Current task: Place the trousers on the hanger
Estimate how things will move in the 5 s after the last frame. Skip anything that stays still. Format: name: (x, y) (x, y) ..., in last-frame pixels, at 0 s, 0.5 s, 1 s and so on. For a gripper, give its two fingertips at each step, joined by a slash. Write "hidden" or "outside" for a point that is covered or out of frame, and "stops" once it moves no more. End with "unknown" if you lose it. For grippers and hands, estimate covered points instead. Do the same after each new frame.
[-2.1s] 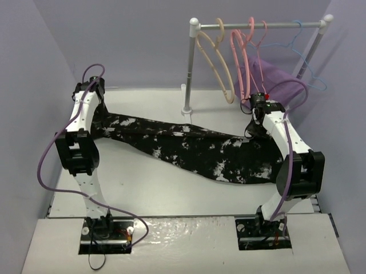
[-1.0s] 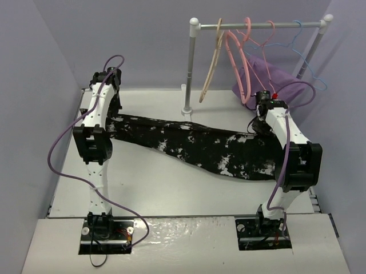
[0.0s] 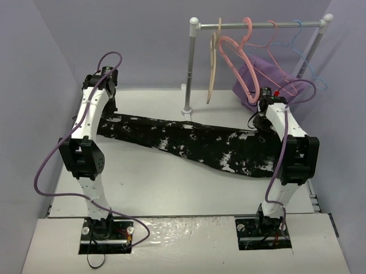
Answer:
black and white patterned trousers: (206, 146) (205, 147) (202, 146) (200, 146) (201, 146) (201, 146) (201, 146) (210, 149) (210, 152) stops
left gripper: (109, 115)/(112, 115) (114, 115)/(119, 115) (117, 112)/(126, 114) (106, 101)/(119, 102) (100, 120)/(113, 123) (93, 122)/(105, 123) (88, 131)/(102, 134) (88, 133)/(100, 136) (90, 131)/(101, 130) (87, 121)/(94, 116) (85, 120)/(90, 116)
right gripper: (258, 130)/(261, 131) (259, 130)/(264, 133) (262, 127)/(272, 135) (250, 126)/(260, 132) (206, 148)/(209, 162) (170, 149)/(174, 164) (152, 129)/(156, 140) (171, 140)/(175, 145) (187, 141)/(191, 148) (185, 139)/(191, 157) (185, 140)/(192, 159)

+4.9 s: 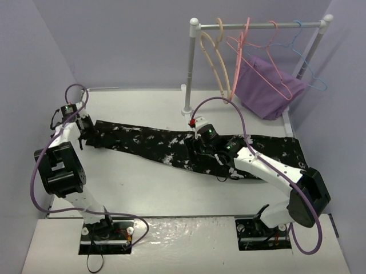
black and white patterned trousers: (209, 152) (202, 150) (200, 150) (200, 150) (200, 150) (200, 150) (200, 150) (198, 151) (194, 152) stops
left gripper: (84, 120)/(89, 116) (88, 119)/(92, 118) (89, 119)/(93, 119) (87, 115)/(96, 114) (80, 115)/(88, 111) (78, 119)/(85, 113) (85, 125)/(88, 123) (87, 134)/(90, 133) (85, 132)/(94, 132) (118, 115)/(127, 113) (134, 112)/(143, 111)
right gripper: (185, 140)/(192, 158) (186, 141)/(193, 162) (186, 142)/(193, 163) (185, 144)/(192, 166) (180, 146)/(188, 167) (175, 148)/(184, 169) (169, 154)/(180, 172) (180, 154)/(187, 172) (186, 150)/(192, 170) (185, 145)/(193, 166) (188, 146)/(196, 167)

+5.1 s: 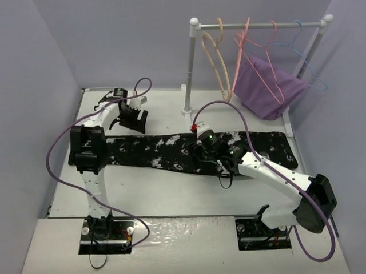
left gripper: (137, 111)/(146, 111) (141, 118)/(148, 119) (141, 121)/(145, 120) (143, 118)/(146, 117) (144, 114)/(148, 113) (137, 105)/(144, 104) (125, 113)/(134, 112) (121, 123)/(128, 121) stops
right gripper: (188, 146)/(196, 167) (188, 146)/(196, 167) (188, 146)/(196, 167) (188, 147)/(196, 168) (188, 148)/(195, 170) (189, 150)/(194, 168) (193, 153)/(196, 168) (205, 156)/(208, 167) (226, 150)/(230, 162) (248, 145)/(253, 157) (261, 140)/(266, 152)

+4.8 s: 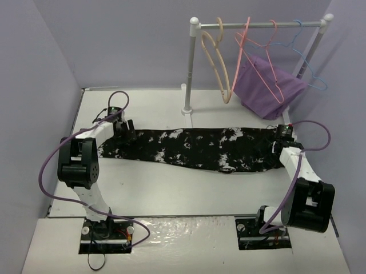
black and white patterned trousers: (198, 148) (198, 148) (198, 148) (198, 148) (198, 148) (198, 148) (198, 148) (198, 148) (191, 147) (166, 144) (164, 145)
left gripper: (122, 121)/(130, 120) (120, 121)/(128, 120) (110, 121)/(117, 118) (80, 117)/(87, 112) (76, 124)/(82, 118) (74, 132)/(80, 126) (75, 135)/(79, 131) (76, 135)/(79, 133) (65, 119)/(68, 117) (35, 80)/(39, 79) (88, 86)/(91, 87)
right gripper: (261, 142)/(266, 154) (261, 138)/(266, 149) (271, 136)/(275, 149) (270, 130)/(279, 119) (262, 136)/(273, 120) (254, 143)/(266, 123) (250, 146)/(262, 124) (250, 146)/(262, 124) (249, 146)/(261, 124) (247, 147)/(259, 124) (248, 142)/(261, 118)

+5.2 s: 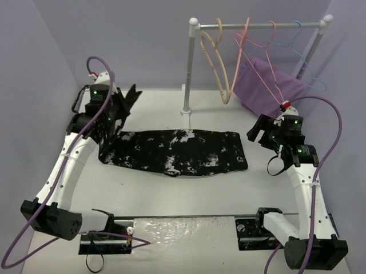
black and white patterned trousers: (170, 147) (178, 147) (186, 147) (191, 148) (193, 149) (193, 152) (192, 152) (192, 152) (192, 152) (191, 154) (191, 162)
left gripper: (126, 98)/(129, 100) (157, 99)/(159, 101) (187, 98)/(190, 100) (211, 102)/(213, 103) (228, 113)/(231, 114) (235, 130)/(238, 131) (212, 133)/(221, 134) (149, 131)/(159, 129) (138, 130)/(144, 130) (137, 128)/(141, 125) (131, 145)/(135, 144)
right gripper: (249, 139)/(262, 115) (251, 136)/(265, 111) (252, 134)/(266, 109) (253, 133)/(267, 108) (253, 134)/(267, 109) (254, 136)/(267, 110) (250, 138)/(263, 114) (246, 152)/(256, 133) (238, 152)/(250, 134) (233, 141)/(246, 122) (237, 157)/(246, 140)

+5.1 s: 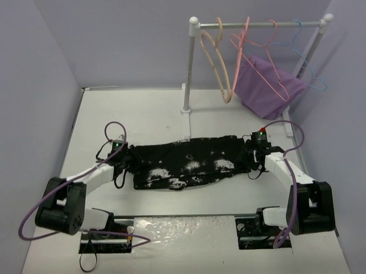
beige plastic hanger: (216, 63) (216, 63) (216, 63) (216, 63) (216, 63) (213, 63) (217, 59) (216, 86) (202, 133) (177, 157) (173, 159)
left gripper: (130, 148)/(134, 146) (127, 136)/(134, 134) (123, 123)/(134, 121) (121, 117)/(134, 115) (122, 126)/(134, 124) (124, 130)/(136, 129) (125, 131)/(136, 130) (125, 137)/(135, 135) (127, 143)/(136, 142) (128, 146)/(135, 145) (129, 148)/(133, 148)
right gripper: (238, 159)/(246, 142) (235, 131)/(243, 109) (232, 101)/(240, 73) (226, 80)/(233, 49) (214, 79)/(216, 51) (215, 63)/(215, 54) (217, 60)/(217, 51) (217, 87)/(218, 79) (205, 136)/(206, 130) (180, 163)/(181, 159) (176, 169)/(178, 166)

